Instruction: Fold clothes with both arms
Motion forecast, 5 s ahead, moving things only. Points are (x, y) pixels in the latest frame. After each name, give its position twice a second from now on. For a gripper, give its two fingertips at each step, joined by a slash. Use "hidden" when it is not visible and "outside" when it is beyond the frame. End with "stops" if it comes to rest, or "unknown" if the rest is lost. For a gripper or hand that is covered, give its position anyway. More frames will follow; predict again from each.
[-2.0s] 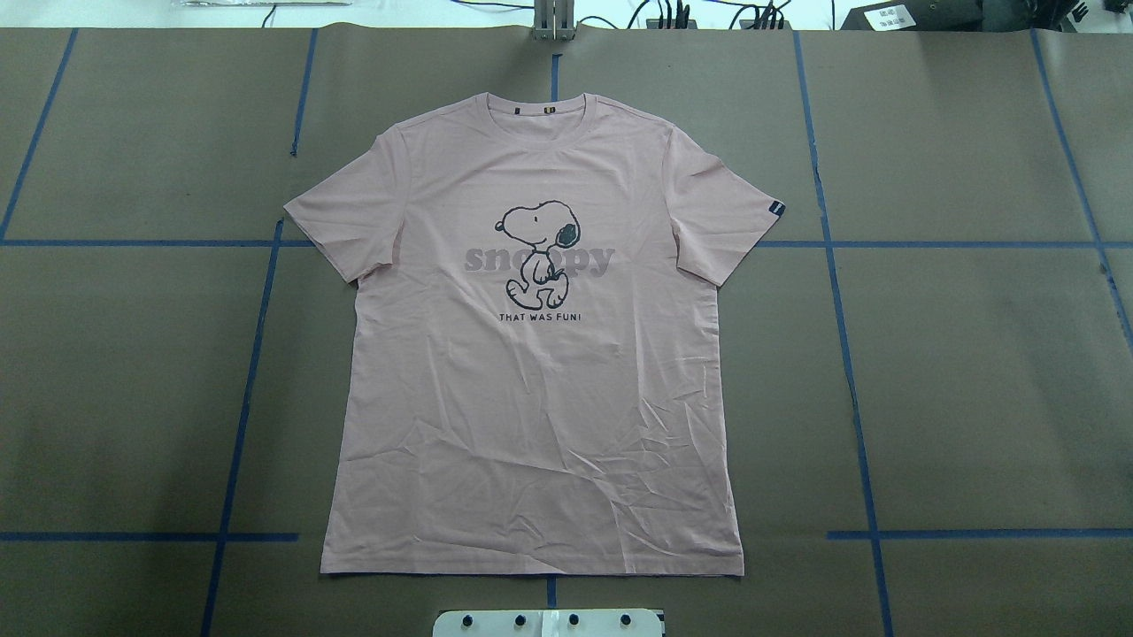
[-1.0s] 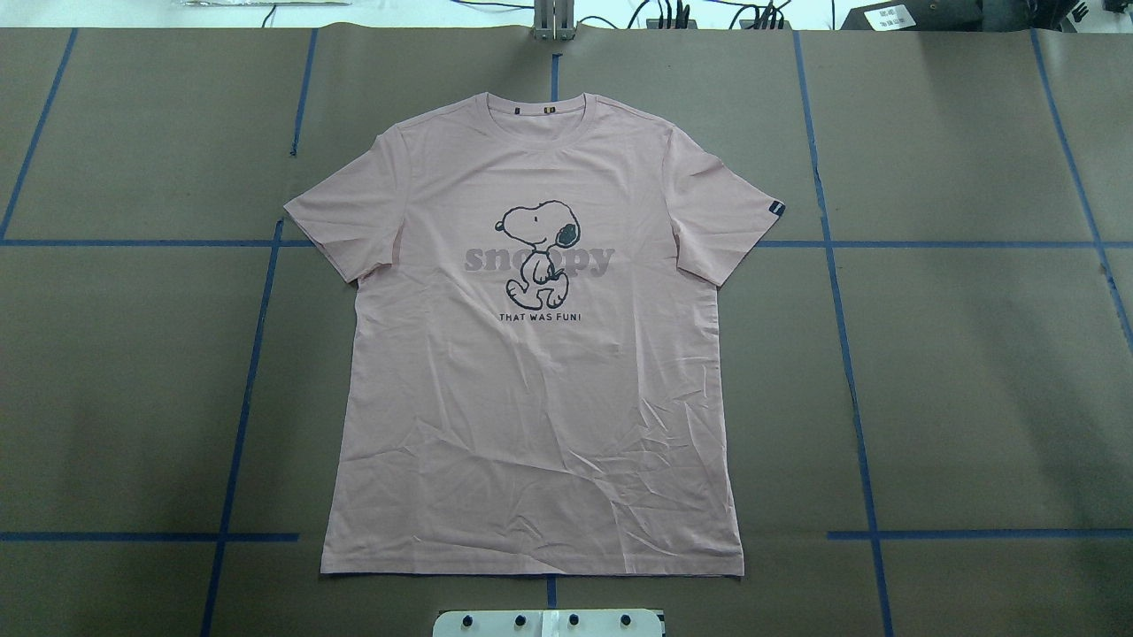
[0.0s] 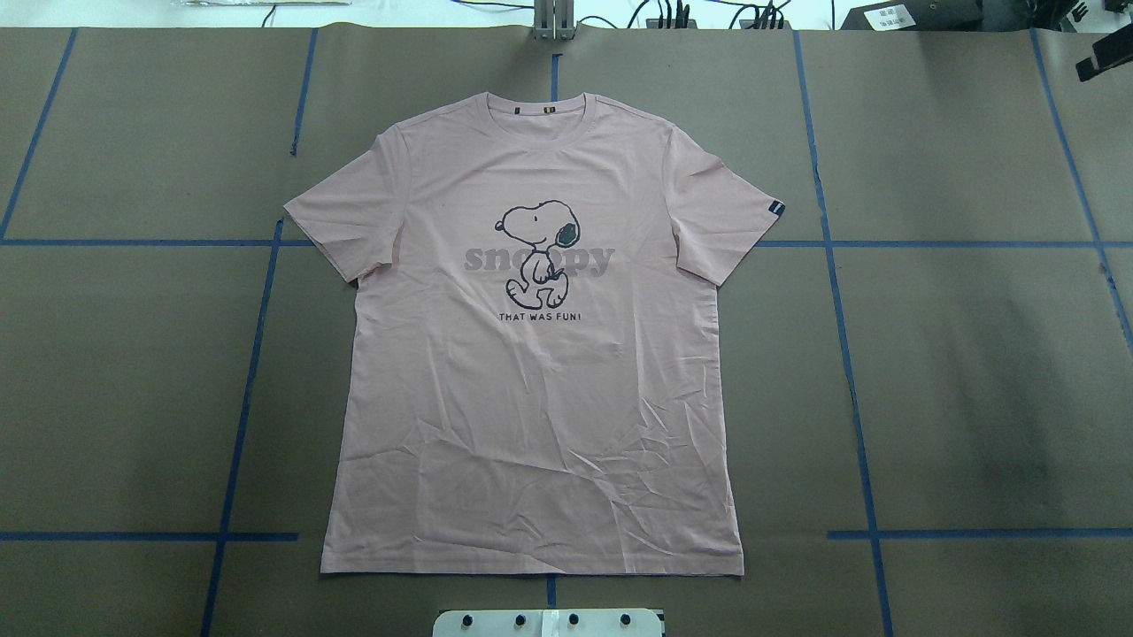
robot's right gripper: (1080, 70)/outside (887, 54)/(953, 53) (774, 120)/(830, 123) (757, 166)/(793, 167) (757, 191)/(795, 191) (761, 203)/(797, 203) (767, 207)/(791, 207) (772, 202)/(773, 202) (734, 173)/(735, 173) (648, 170)/(649, 170) (607, 170)/(633, 173)

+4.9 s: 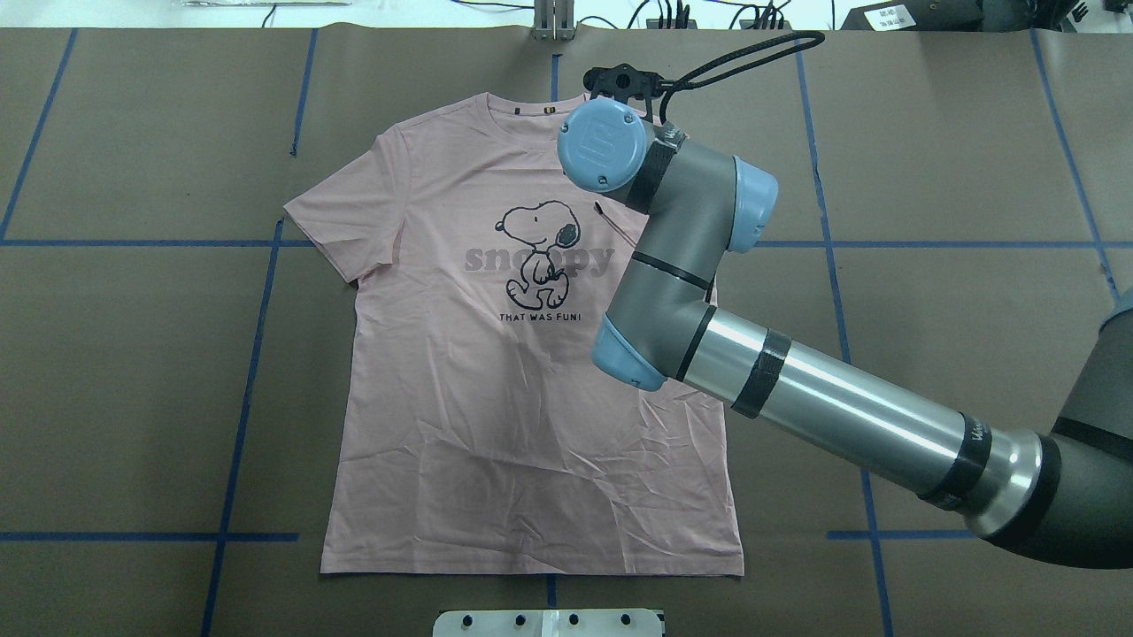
robot's left gripper: outside outside/(23, 40) (101, 91)/(152, 112) (217, 143)/(259, 148) (264, 174)/(299, 176) (271, 188)/(304, 190) (280, 198)/(309, 199) (288, 209)/(314, 211) (304, 211)/(308, 211) (333, 192)/(334, 192) (387, 181)/(388, 181)
robot's right gripper: (617, 174)/(630, 175) (601, 134)/(663, 137) (764, 99)/(833, 92) (945, 124)/(1008, 108) (972, 136)/(1033, 120) stops

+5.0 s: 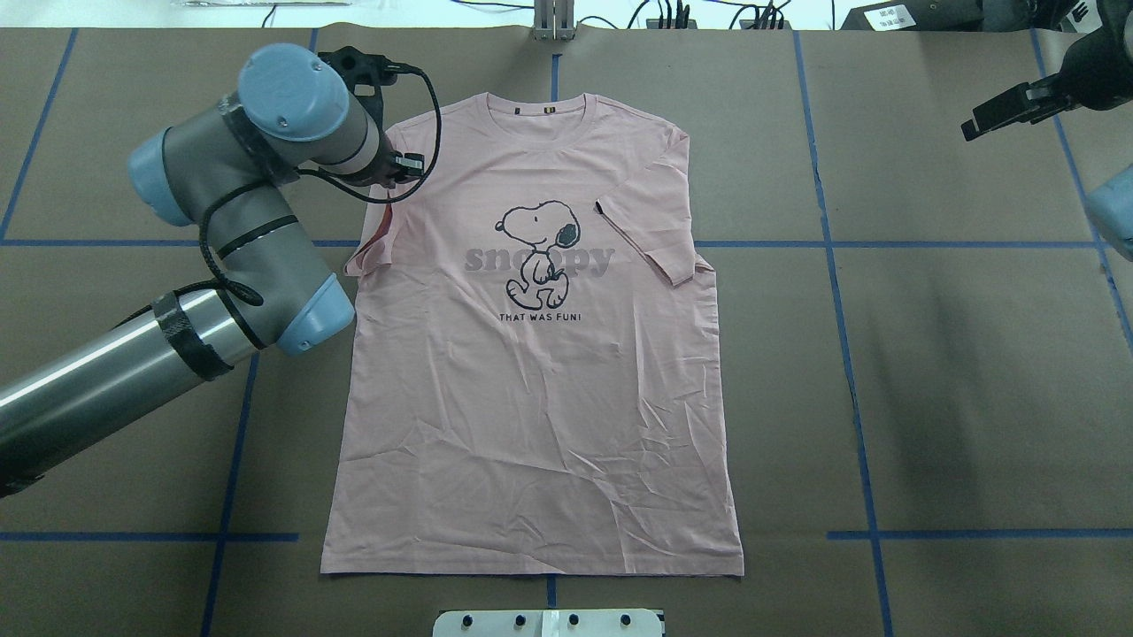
robot's left gripper: (393, 182)/(393, 182) (431, 193)/(434, 193) (425, 193)/(472, 194) (375, 249)/(444, 254) (358, 376)/(428, 378) (334, 490)/(387, 486) (314, 530)/(360, 527) (318, 550)/(353, 548) (326, 557)/(350, 556) (341, 558)/(342, 558) (346, 559)/(347, 559)
robot's right gripper: (970, 131)/(1031, 115) (965, 130)/(1027, 114) (901, 132)/(965, 129) (783, 244)/(850, 252) (728, 414)/(799, 427) (718, 495)/(787, 507) (714, 506)/(784, 518) (713, 510)/(782, 521) (710, 515)/(780, 526) (708, 528)/(774, 540) (713, 546)/(766, 558)

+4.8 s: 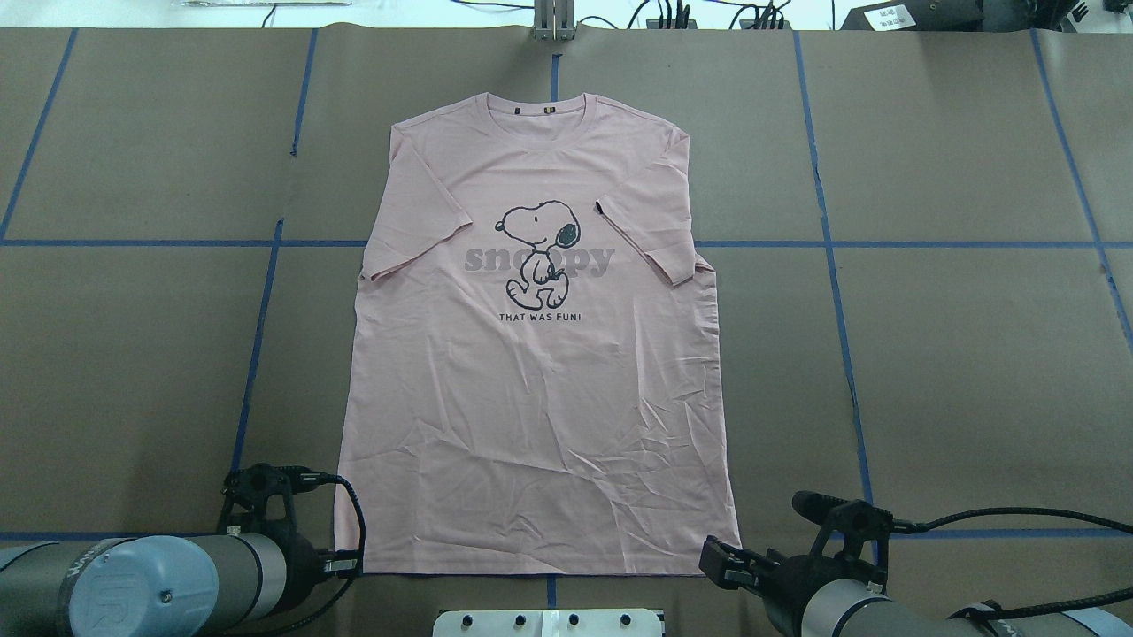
pink Snoopy T-shirt: (536, 343) (536, 343) (536, 343) (536, 343) (536, 343) (536, 343) (536, 343) (536, 343) (528, 396) (523, 385) (519, 358)
robot's left gripper: (344, 558)/(345, 558) (347, 559)/(348, 559) (348, 559)/(349, 559) (348, 559)/(349, 559) (348, 559)/(349, 559) (349, 559)/(350, 559) (350, 559)/(351, 559) (352, 559)/(353, 559) (333, 599)/(334, 599) (302, 604)/(303, 604) (325, 457)/(326, 457)
robot's right gripper: (709, 543)/(771, 557) (716, 547)/(769, 558) (716, 551)/(760, 560) (716, 554)/(756, 562) (718, 554)/(755, 561) (724, 555)/(749, 559) (726, 556)/(739, 558) (729, 554)/(730, 554) (757, 541)/(758, 541) (797, 516)/(799, 517) (727, 381)/(729, 381)

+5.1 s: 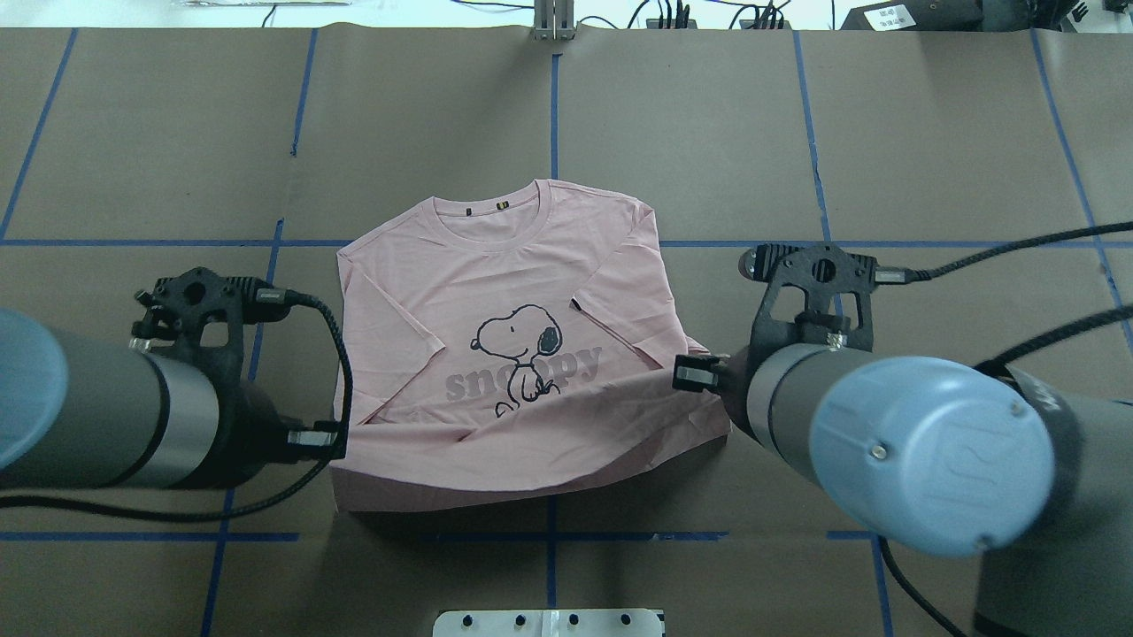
pink Snoopy T-shirt: (519, 356) (515, 341) (512, 326) (508, 311) stops
robot's left gripper: (327, 440)/(328, 440) (321, 291)/(323, 291) (310, 220)/(311, 220) (295, 215)/(321, 219) (250, 213)/(315, 229) (252, 327)/(314, 331) (304, 411)/(349, 408) (317, 420)/(359, 417) (327, 425)/(358, 423) (333, 428)/(354, 427) (338, 428)/(349, 428)
robot's right gripper: (721, 365)/(723, 366) (673, 241)/(674, 241) (655, 187)/(656, 188) (648, 174)/(676, 177) (650, 160)/(711, 161) (656, 158)/(718, 159) (659, 160)/(721, 161) stops

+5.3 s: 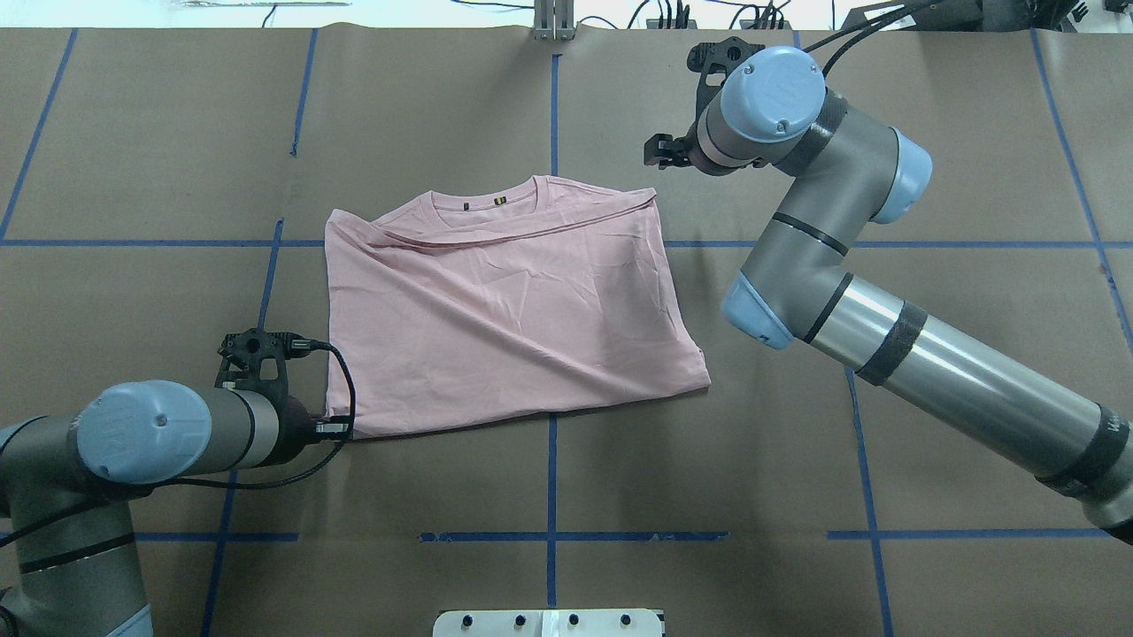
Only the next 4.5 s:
pink Snoopy T-shirt: (508, 311) (490, 295) (460, 261) (441, 232) (429, 214) stops
robot's left gripper: (338, 426)/(338, 426) (297, 353)/(298, 353) (277, 200)/(278, 200) (293, 89)/(294, 89) (272, 66)/(300, 77) (241, 63)/(299, 86) (245, 61)/(302, 84) (250, 65)/(308, 87) stops
robot's right gripper: (665, 163)/(728, 164) (665, 163)/(728, 164) (665, 163)/(728, 165) (664, 163)/(727, 165) (640, 160)/(701, 169) (558, 185)/(611, 204) (527, 234)/(574, 250) (526, 265)/(563, 277) (525, 284)/(561, 295) (537, 290)/(555, 296)

